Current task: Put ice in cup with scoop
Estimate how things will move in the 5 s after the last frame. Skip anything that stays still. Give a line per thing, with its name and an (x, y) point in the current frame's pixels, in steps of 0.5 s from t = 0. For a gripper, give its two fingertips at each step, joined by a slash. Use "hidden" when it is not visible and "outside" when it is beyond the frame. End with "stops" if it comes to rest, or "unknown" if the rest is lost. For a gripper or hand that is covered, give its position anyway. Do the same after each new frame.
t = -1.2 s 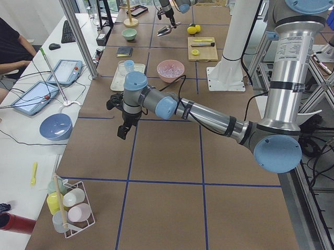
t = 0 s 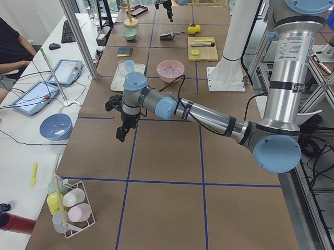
robot's left gripper: (122, 141)/(133, 129) (126, 147)/(136, 135) (127, 159)/(136, 144) (136, 182)/(144, 164) (138, 183)/(145, 165) (137, 182)/(145, 164) (137, 182)/(144, 164) (137, 180)/(141, 162) (136, 179)/(140, 161) stops
robot's right gripper: (173, 22)/(173, 17) (165, 9)/(165, 4) (165, 5)/(164, 1) (166, 4)/outside (166, 4)/(165, 0) (166, 3)/outside stops

